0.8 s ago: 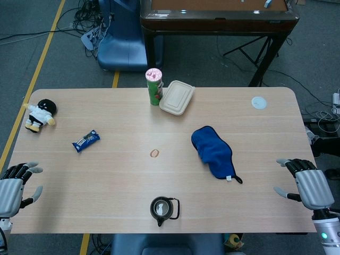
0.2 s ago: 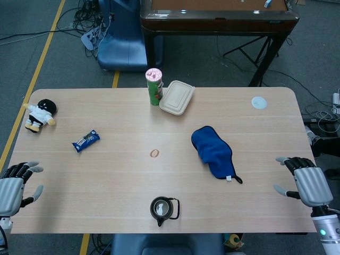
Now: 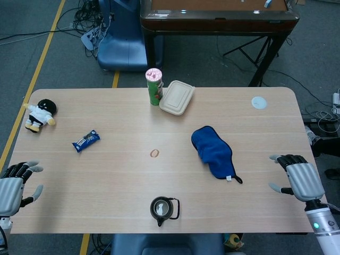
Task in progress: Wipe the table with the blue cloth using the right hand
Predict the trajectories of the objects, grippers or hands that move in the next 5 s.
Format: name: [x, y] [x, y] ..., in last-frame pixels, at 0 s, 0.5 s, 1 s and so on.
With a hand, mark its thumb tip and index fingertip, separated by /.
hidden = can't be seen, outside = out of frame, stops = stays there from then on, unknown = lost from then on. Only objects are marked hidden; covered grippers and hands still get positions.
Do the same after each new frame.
blue cloth: [214, 152] [214, 152] [214, 152] [214, 152] [209, 154] [189, 144] [171, 149] [160, 152] [161, 149] [160, 146] [152, 156]
left robot hand: [42, 185]/[43, 169] [39, 186]/[40, 170] [36, 187]/[36, 171] [32, 188]/[32, 172] [31, 188]/[31, 172] [32, 188]/[32, 171] [29, 189]/[29, 173] [25, 190]/[25, 174] stops
right robot hand: [269, 184]/[269, 157] [242, 176]/[235, 144] [227, 166]/[218, 137] [219, 162]/[207, 137] [209, 156]/[204, 140] [188, 146]/[184, 130] [170, 150]/[165, 136] [159, 153]/[152, 140] [161, 149]/[154, 136] [160, 146]/[153, 133] [151, 156]/[143, 143]

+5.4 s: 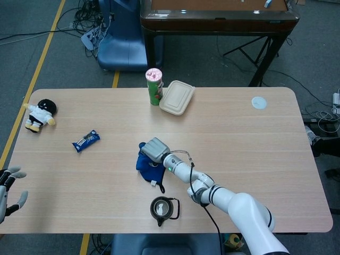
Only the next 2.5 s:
blue cloth: [151, 163] [167, 149] [182, 138] [193, 138] [202, 144] [202, 144]
left robot hand: [27, 191]/[27, 175] [27, 191]/[27, 174] [28, 191]/[28, 174] [31, 190]/[31, 173] [34, 187]/[34, 171] [36, 185]/[37, 168]
right robot hand: [150, 164]/[141, 150] [167, 149]/[160, 137] [182, 138]/[176, 125] [195, 138]/[189, 119] [217, 145]/[209, 115] [245, 147]/[243, 113]

